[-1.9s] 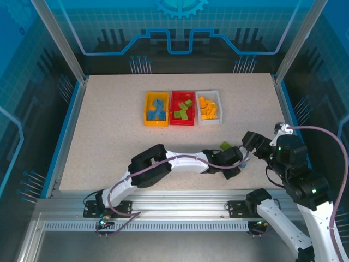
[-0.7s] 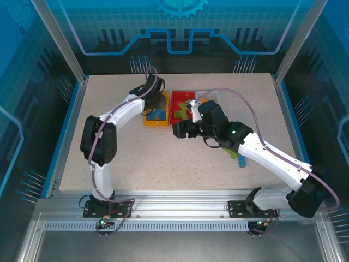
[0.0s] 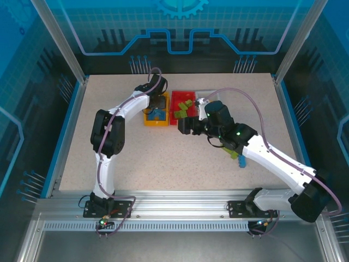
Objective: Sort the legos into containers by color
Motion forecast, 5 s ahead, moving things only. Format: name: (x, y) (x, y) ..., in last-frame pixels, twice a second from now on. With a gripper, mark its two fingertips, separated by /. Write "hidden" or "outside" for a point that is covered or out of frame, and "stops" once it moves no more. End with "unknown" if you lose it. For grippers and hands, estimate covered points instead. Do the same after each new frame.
green lego brick: (227, 147) (227, 147) (227, 147) (227, 147) (225, 148) (195, 123) (179, 104) stops
robot's left gripper: (151, 105)/(160, 105) (154, 95)/(167, 94) (178, 137)/(189, 139) (182, 141)/(193, 143) (182, 141)/(193, 142) (167, 130)/(179, 130) (163, 129)/(175, 128) (169, 133)/(181, 133) (214, 150)/(226, 153) (236, 163)/(247, 165) (236, 163)/(247, 165)
robot's right gripper: (180, 122)/(193, 119) (211, 129)/(225, 131) (217, 147)/(232, 145) (222, 147)/(233, 144) (221, 147)/(227, 146) (192, 121)/(197, 120) (177, 100)/(182, 100) (176, 98)/(185, 98) (225, 108)/(237, 111) (252, 123)/(266, 128) (255, 125)/(268, 130)

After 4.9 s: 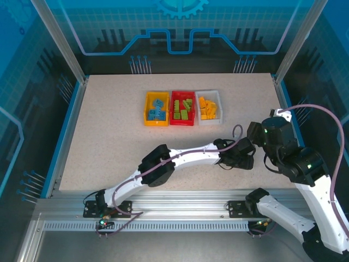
green lego brick: hidden hidden hidden (234, 150) (234, 150) (234, 150) (234, 150) (234, 150) (232, 147) (207, 128) (181, 107)
robot's left gripper: (236, 163)/(248, 165) (237, 162)/(243, 163) (225, 164)/(229, 166) (201, 139)/(205, 140) (153, 107)/(158, 106) (154, 107)/(161, 105) (151, 101)/(160, 98) (171, 137)/(181, 138) (174, 143)/(183, 145) (155, 130)/(166, 129) (153, 118)/(164, 114)
robot's right gripper: (254, 125)/(268, 130) (254, 127)/(268, 132) (253, 127)/(267, 132) (230, 125)/(243, 127) (177, 125)/(188, 122) (154, 120)/(165, 117) (207, 125)/(219, 127) (229, 138)/(239, 147) (231, 148)/(235, 153) (199, 120)/(203, 121) (179, 105)/(183, 105)

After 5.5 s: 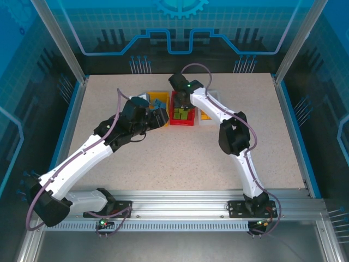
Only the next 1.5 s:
robot's left gripper: (154, 118)/(165, 114) (112, 118)/(130, 108) (106, 135)/(126, 131) (109, 125)/(127, 122)
robot's right gripper: (178, 104)/(188, 104) (218, 104)/(241, 106) (239, 139)/(259, 142) (230, 123)/(249, 123)

